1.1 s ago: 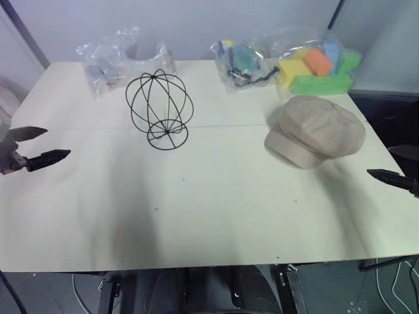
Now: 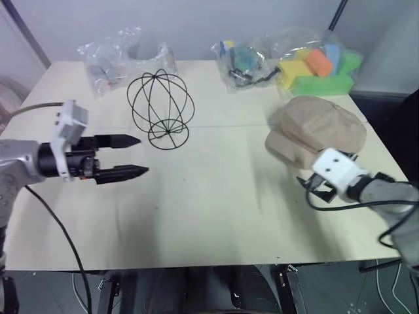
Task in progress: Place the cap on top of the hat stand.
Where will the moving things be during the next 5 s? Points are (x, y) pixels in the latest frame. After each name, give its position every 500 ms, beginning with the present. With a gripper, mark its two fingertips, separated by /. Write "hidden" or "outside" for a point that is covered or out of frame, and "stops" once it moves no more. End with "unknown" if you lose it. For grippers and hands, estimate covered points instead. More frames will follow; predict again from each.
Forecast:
beige cap: (316, 131) (314, 131) (307, 117) (269, 98) (193, 106) (147, 110) (149, 109) (150, 108) (151, 107) (154, 111) (153, 113)
left gripper: (141, 141)/(149, 169) (171, 134)/(178, 164) (158, 125)/(170, 152) (122, 117)/(142, 137) (92, 122)/(116, 139) (93, 127)/(118, 145) (145, 130)/(164, 162) (151, 132)/(158, 152) (149, 133)/(147, 142) (135, 134)/(136, 150) (116, 147)/(129, 175)
right gripper: (325, 151)/(297, 177) (300, 144)/(281, 162) (288, 126)/(285, 132) (261, 104)/(259, 110) (197, 119)/(197, 125) (174, 122)/(171, 152) (249, 124)/(238, 158) (254, 125)/(247, 158) (253, 125)/(249, 157) (255, 124)/(249, 154) (257, 123)/(251, 151)

